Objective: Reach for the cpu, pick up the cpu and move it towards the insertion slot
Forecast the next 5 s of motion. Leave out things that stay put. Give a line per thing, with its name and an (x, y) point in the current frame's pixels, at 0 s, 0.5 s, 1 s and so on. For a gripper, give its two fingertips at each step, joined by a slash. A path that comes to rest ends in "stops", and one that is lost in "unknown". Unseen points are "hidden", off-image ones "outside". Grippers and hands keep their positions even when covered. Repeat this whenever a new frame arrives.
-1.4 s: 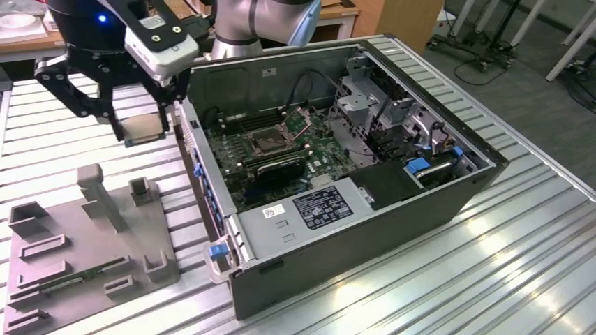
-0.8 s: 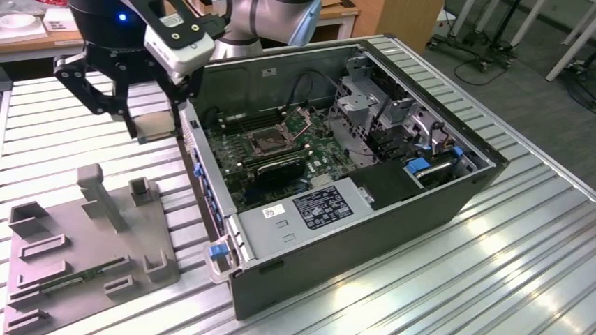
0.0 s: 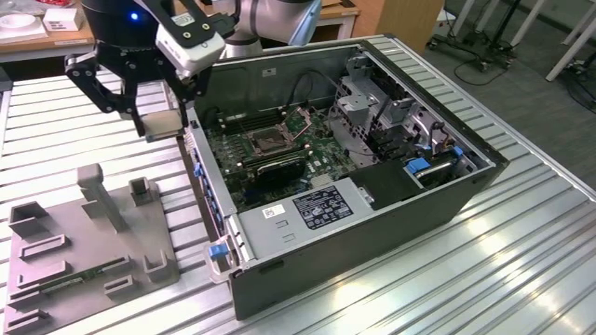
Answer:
silver square CPU: (162, 124) (172, 122) (182, 120) (192, 118) (201, 116) (210, 114) (218, 112) (226, 111) (234, 110) (247, 107) (259, 105)
gripper: (183, 123)/(146, 131) (190, 122)/(154, 129) (200, 120)/(165, 127) (212, 117)/(177, 125) (221, 115)/(187, 123) (228, 114)/(195, 121) (234, 113)/(202, 120) (240, 111)/(209, 118) (249, 110)/(217, 116) (259, 108)/(229, 114) (273, 106)/(244, 112)

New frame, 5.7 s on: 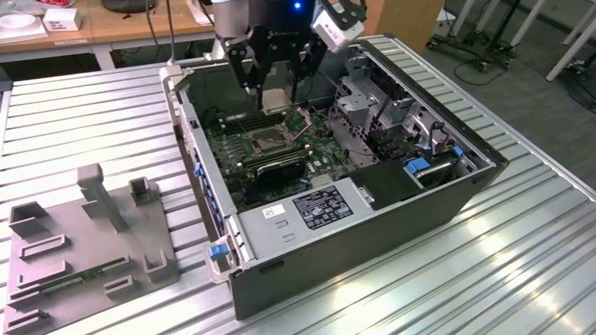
silver square CPU: (276, 100) (276, 94) (281, 90) (291, 88) (292, 88) (290, 87) (288, 84) (284, 80) (281, 76) (278, 73) (276, 71)
gripper: (287, 101)/(259, 107) (286, 95)/(259, 100) (292, 91)/(265, 96) (300, 89)/(275, 94) (301, 89)/(276, 94) (301, 89)/(276, 94) (297, 84)/(272, 89) (294, 81)/(269, 85) (290, 77)/(266, 82) (288, 74)/(264, 78) (286, 73)/(263, 76)

